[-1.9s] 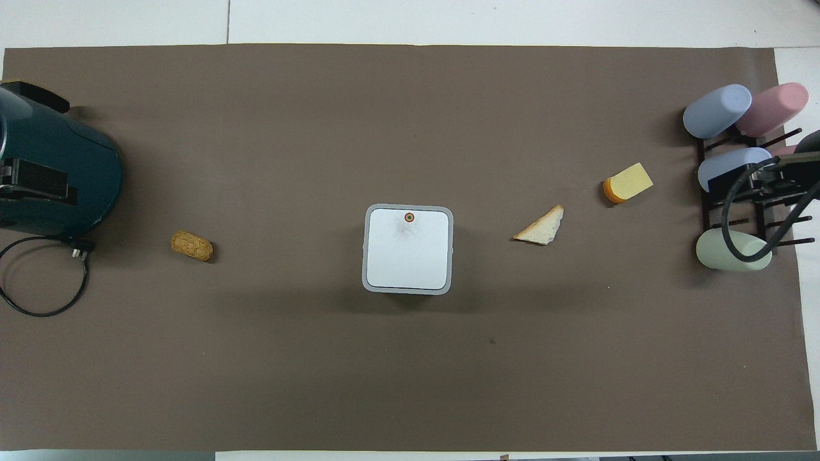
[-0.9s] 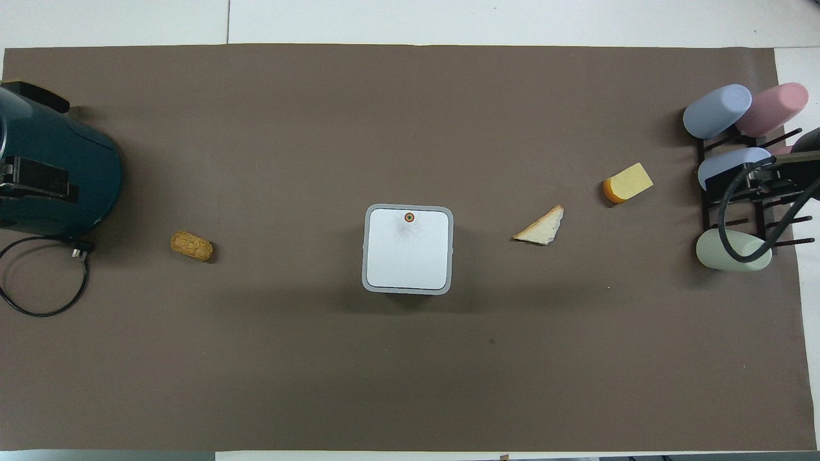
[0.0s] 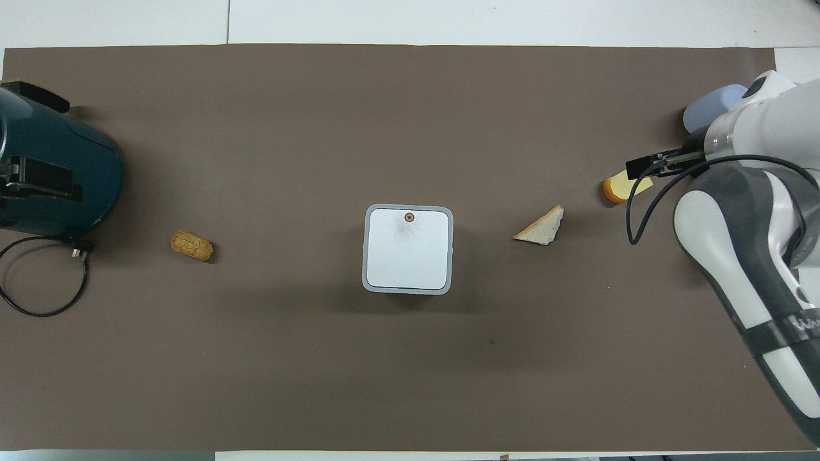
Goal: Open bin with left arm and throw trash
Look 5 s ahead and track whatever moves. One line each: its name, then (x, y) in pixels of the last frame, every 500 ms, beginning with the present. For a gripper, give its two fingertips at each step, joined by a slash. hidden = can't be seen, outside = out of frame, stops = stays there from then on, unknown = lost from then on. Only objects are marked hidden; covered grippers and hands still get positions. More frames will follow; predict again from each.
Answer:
yellow cake piece: (628, 183) (628, 183) (628, 183) (631, 181) (636, 181) (615, 183) (584, 189) (489, 202) (411, 231) (401, 239) (402, 243)
robot's left gripper: (67, 190)/outside (137, 186)/(126, 187) (291, 203)/(290, 203) (380, 206)/(380, 206) (405, 211)/(404, 211) (413, 221)/(412, 221) (334, 237)/(333, 237) (201, 228)/(201, 229) (115, 216)/(104, 217) (79, 209)/(7, 217) (67, 199)/outside
robot's right gripper: (681, 163)/(629, 172) (651, 183)/(606, 195) (638, 174)/(598, 195) (640, 173)/(612, 193) (634, 179)/(629, 182) (609, 181)/(606, 183) (582, 187)/(578, 188) (485, 195)/(481, 193) (409, 223)/(405, 220) (414, 245)/(398, 234) (446, 237)/(400, 215)

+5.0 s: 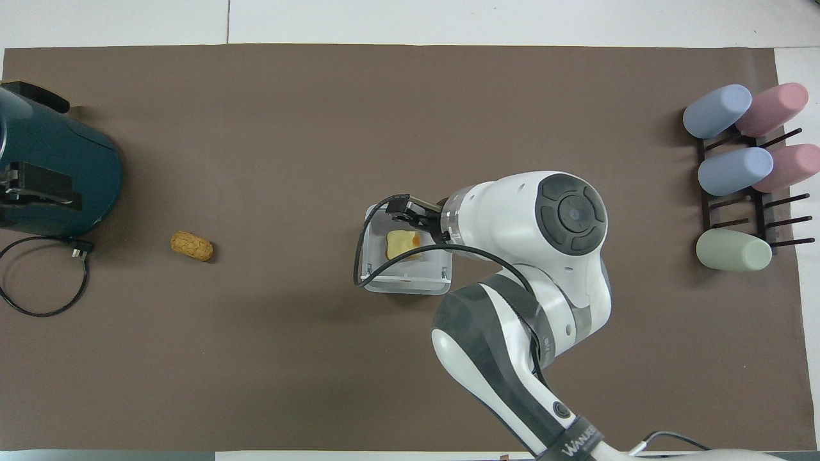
brown nugget: (192, 246) (192, 246) (192, 246) (192, 246) (192, 246) (191, 248) (196, 236) (245, 210) (343, 217) (399, 256) (423, 275)
white bread wedge: hidden hidden (542, 227) (542, 227) (542, 227) (542, 227) (542, 227) (541, 227) (541, 227) (542, 225) (553, 212)
robot's left gripper: (68, 200)/outside (101, 188)/(36, 209) (152, 198)/(106, 239) (180, 222)/(149, 266) (196, 227)/(171, 269) (197, 232)/(180, 263) (190, 225)/(180, 242) (255, 199)/(236, 211) (361, 213)/(340, 220) (408, 237)/(373, 244) (364, 212)/(311, 225)
robot's right gripper: (443, 240)/(397, 216) (534, 186)/(486, 189) (544, 197)/(500, 213) (563, 205)/(522, 227) (541, 200)/(521, 243) (525, 207)/(523, 251) (528, 207)/(530, 250) (527, 220)/(528, 241) (528, 227)/(527, 233) (530, 227)/(530, 231) (546, 211)/(544, 216)

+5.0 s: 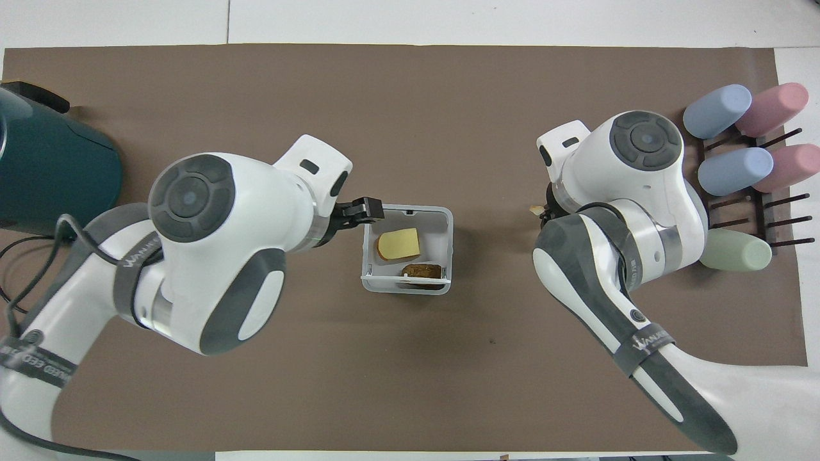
white bread wedge: (555, 211) (505, 219) (447, 241) (411, 253) (419, 246) stops
robot's left gripper: (369, 213)/(316, 226) (234, 197)/(176, 206) (121, 197)/(56, 204) (73, 197)/outside (60, 183)/outside (62, 197)/outside stops
robot's right gripper: (546, 211)/(545, 216) (503, 210)/(499, 212) (412, 238)/(406, 239) (409, 245)/(398, 246) (435, 223)/(384, 230) (546, 176)/(484, 182) (729, 177)/(655, 178) (771, 199)/(698, 198) (779, 217)/(705, 219) (796, 224)/(722, 223) (802, 224)/(728, 222)

